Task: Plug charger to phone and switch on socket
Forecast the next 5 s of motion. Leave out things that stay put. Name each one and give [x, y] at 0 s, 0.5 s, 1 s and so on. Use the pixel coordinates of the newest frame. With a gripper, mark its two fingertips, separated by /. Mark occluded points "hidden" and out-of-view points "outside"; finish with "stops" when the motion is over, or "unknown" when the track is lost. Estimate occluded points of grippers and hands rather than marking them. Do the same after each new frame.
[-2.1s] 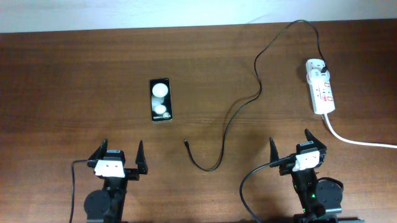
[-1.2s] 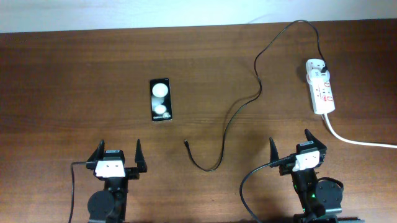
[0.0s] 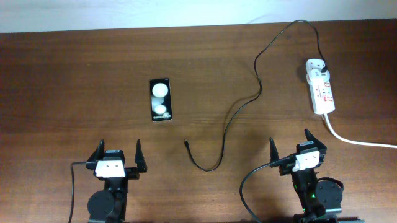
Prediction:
robot's left gripper: [104, 142]/[138, 141] [104, 142]/[138, 141] [104, 142]/[138, 141] [104, 142]/[138, 141] [104, 142]/[138, 141] [104, 142]/[138, 141] [104, 142]/[138, 141] [104, 142]/[138, 141] [104, 142]/[138, 141] [105, 141]/[138, 141] [100, 145]/[138, 150]

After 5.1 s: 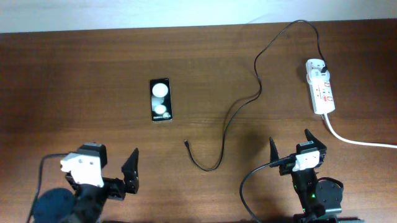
robot's left gripper: [97, 144]/[137, 149] [115, 132]/[150, 134] [143, 123]/[143, 123] [159, 102]/[165, 101] [154, 107]/[180, 106] [152, 100]/[178, 100] [149, 95]/[175, 95] [148, 99]/[174, 99] [151, 104]/[173, 104] stops

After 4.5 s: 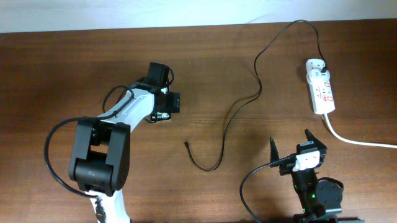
black smartphone: [161, 100] [161, 100] [161, 101] [160, 106] [159, 107] [160, 107] [160, 109] [158, 134] stops
robot's left gripper: [149, 105]/[175, 105] [150, 106]/[176, 106] [152, 111]/[174, 111] [151, 128]/[172, 127] [149, 133]/[176, 132] [150, 115]/[175, 113] [152, 119]/[172, 118] [148, 145]/[171, 143] [145, 143]/[173, 141] [138, 118]/[166, 114] [139, 111]/[167, 107]

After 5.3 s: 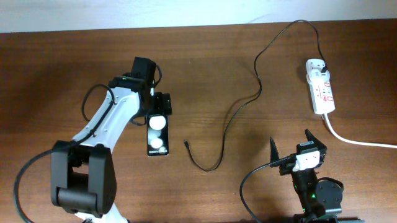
robot's left gripper: [139, 113]/[167, 109] [140, 114]/[168, 110] [140, 116]/[168, 112] [141, 124]/[168, 120] [144, 129]/[170, 126] [145, 131]/[172, 129] [145, 131]/[171, 129] [146, 131]/[170, 129] [148, 131]/[175, 128] stops

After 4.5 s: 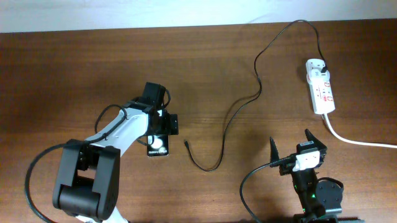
black smartphone: [158, 134] [158, 134] [158, 134] [158, 134] [158, 134] [158, 134] [158, 134] [158, 137] [157, 119] [157, 113] [160, 115]
robot's left gripper: [148, 131]/[175, 128] [148, 131]/[175, 129] [148, 131]/[175, 128] [148, 131]/[175, 128] [148, 132]/[175, 131] [146, 135]/[173, 132] [146, 135]/[171, 131] [149, 134]/[168, 132] [148, 119]/[164, 112] [151, 115]/[164, 109] [149, 115]/[163, 108]
robot's right gripper: [272, 138]/[304, 130] [272, 138]/[304, 130] [272, 138]/[304, 130] [272, 138]/[304, 130] [272, 138]/[304, 130] [272, 138]/[304, 130] [272, 138]/[304, 130] [272, 138]/[304, 130] [272, 138]/[304, 130] [264, 140]/[295, 125] [265, 119]/[295, 110]

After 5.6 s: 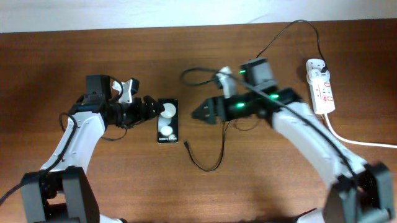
black smartphone: [167, 121] [167, 121] [167, 121] [167, 121] [166, 120] [166, 120] [165, 120] [164, 121] [165, 121] [172, 123] [179, 124]
robot's left gripper: [149, 115]/[163, 108] [141, 118]/[159, 111] [143, 122]/[167, 117] [156, 114]/[181, 113] [158, 116]/[184, 117] [155, 106]/[182, 106] [157, 121]/[184, 121] [152, 116]/[176, 114] [155, 118]/[176, 117] [163, 118]/[181, 116] [174, 122]/[189, 117]
robot's right gripper: [192, 115]/[206, 112] [190, 122]/[211, 122] [222, 117]/[249, 121] [229, 119]/[256, 124] [229, 119]/[256, 124] [229, 119]/[256, 124] [229, 119]/[256, 124] [228, 121]/[255, 125] [214, 121]/[242, 121] [193, 128]/[215, 123] [174, 135]/[192, 131]

